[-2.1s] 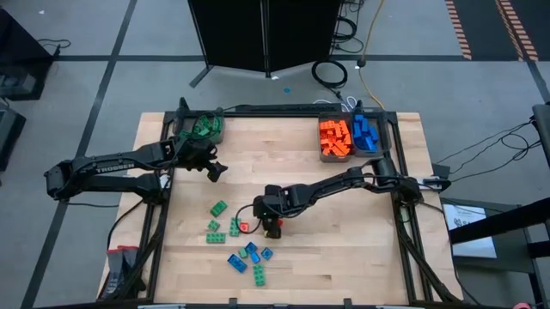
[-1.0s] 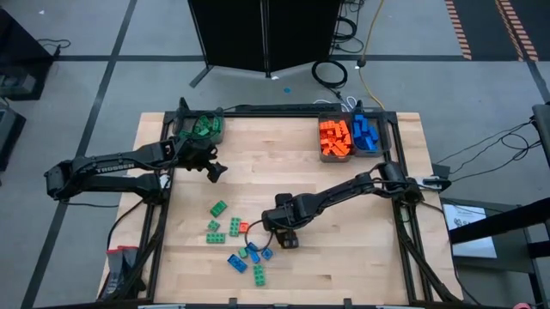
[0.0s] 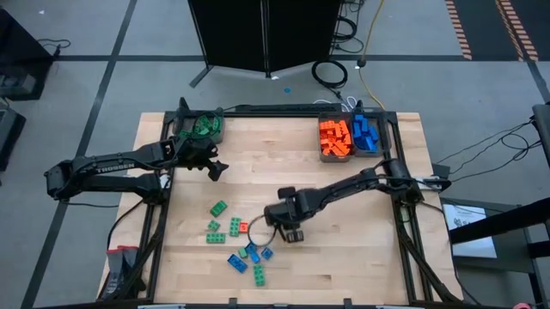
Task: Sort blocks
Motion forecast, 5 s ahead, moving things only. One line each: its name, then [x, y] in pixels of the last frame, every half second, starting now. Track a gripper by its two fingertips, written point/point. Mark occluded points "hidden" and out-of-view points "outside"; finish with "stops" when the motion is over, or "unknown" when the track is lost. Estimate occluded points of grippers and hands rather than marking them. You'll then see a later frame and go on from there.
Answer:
robot's right gripper: [286, 221]/[284, 215] [307, 155]/[308, 149] [331, 142]/[336, 133] [300, 144]/[304, 132] [255, 203]/[255, 189] [236, 229]/[235, 217] [242, 238]/[243, 222] [242, 235]/[245, 216] [242, 228]/[245, 215] [243, 216]/[245, 210] [301, 152]/[304, 146]

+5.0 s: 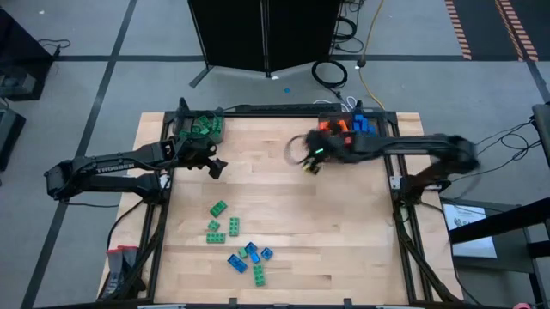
robot's right gripper: [307, 148]/[310, 142] [339, 134]/[344, 131] [318, 139]/[329, 130] [286, 205]/[284, 189] [272, 252]/[264, 236] [270, 262]/[262, 248] [270, 261]/[263, 249] [273, 250]/[271, 244] [297, 188]/[296, 181] [352, 127]/[358, 124] [366, 125]/[372, 125]

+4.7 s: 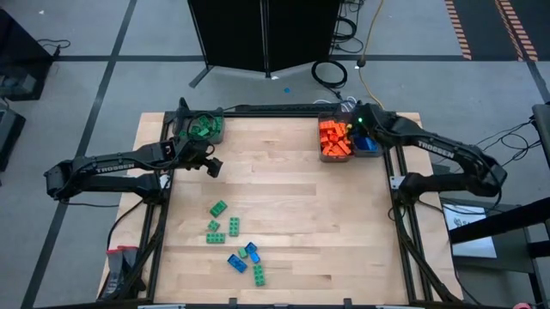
long blue brick: [237, 264] [237, 264] [237, 264] [237, 264] [237, 264] [237, 264] [237, 264] [235, 266] [232, 270] [224, 284] [224, 284]
small green brick: [242, 252] [242, 252] [242, 252] [242, 252] [242, 252] [242, 252] [242, 252] [239, 254] [235, 257] [222, 255] [222, 255]
robot's right gripper: [361, 125]/[368, 124] [361, 125]/[375, 125] [308, 138]/[312, 131] [280, 201]/[279, 184] [257, 234]/[250, 215] [260, 249]/[248, 233] [255, 251]/[244, 235] [255, 252]/[245, 236] [251, 246]/[248, 242] [246, 236]/[245, 233] [240, 248]/[236, 234]

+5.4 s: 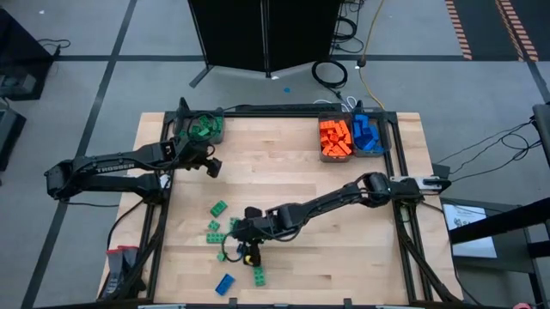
square blue brick: [242, 249] hidden hidden hidden hidden hidden hidden hidden [364, 136] stops
robot's right gripper: [237, 251]/[238, 236] [235, 253]/[238, 239] [238, 254]/[241, 240] [241, 243]/[243, 234] [250, 219]/[253, 213] [286, 170]/[288, 163] [351, 134]/[357, 131] [359, 134]/[372, 131] [305, 143]/[312, 135] [270, 218]/[268, 205] [254, 254]/[250, 240]

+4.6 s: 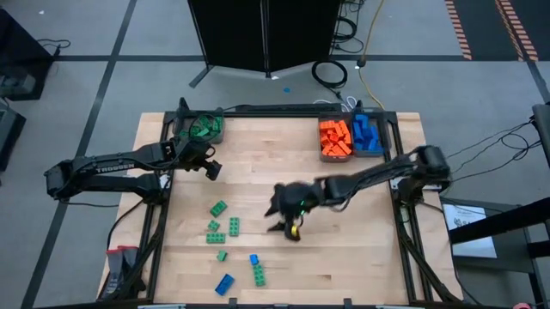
small blue brick: [253, 259] [253, 259] [253, 259] [253, 259] [253, 259] [253, 258] [253, 254] [253, 250] [253, 248] [253, 248] hidden
robot's right gripper: [267, 231]/[265, 217] [253, 257]/[248, 242] [254, 267]/[249, 248] [253, 266]/[249, 248] [252, 267]/[249, 249] [251, 261]/[250, 254] [249, 243]/[249, 240] [246, 238]/[246, 234] [252, 258]/[248, 241] [249, 256]/[247, 237] [251, 244]/[251, 231]

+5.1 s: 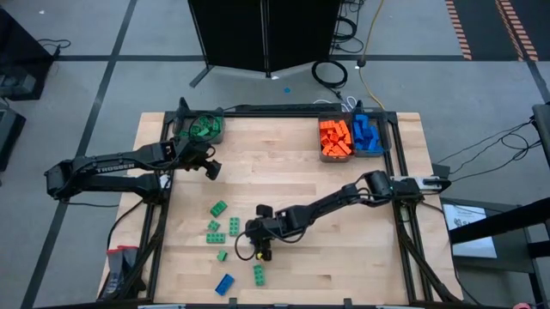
robot's left gripper: [208, 155]/[221, 164] [208, 155]/[221, 164] [208, 155]/[221, 164] [209, 156]/[221, 165] [217, 165]/[226, 177] [220, 187]/[222, 204] [204, 182]/[210, 198] stops
robot's right gripper: [251, 240]/[251, 232] [256, 219]/[258, 212] [314, 139]/[318, 133] [363, 132]/[369, 129] [335, 123]/[349, 116] [280, 195]/[278, 178] [241, 254]/[234, 236] [223, 279]/[213, 262] [220, 286]/[209, 271] [225, 289]/[212, 275] [234, 284]/[222, 274]

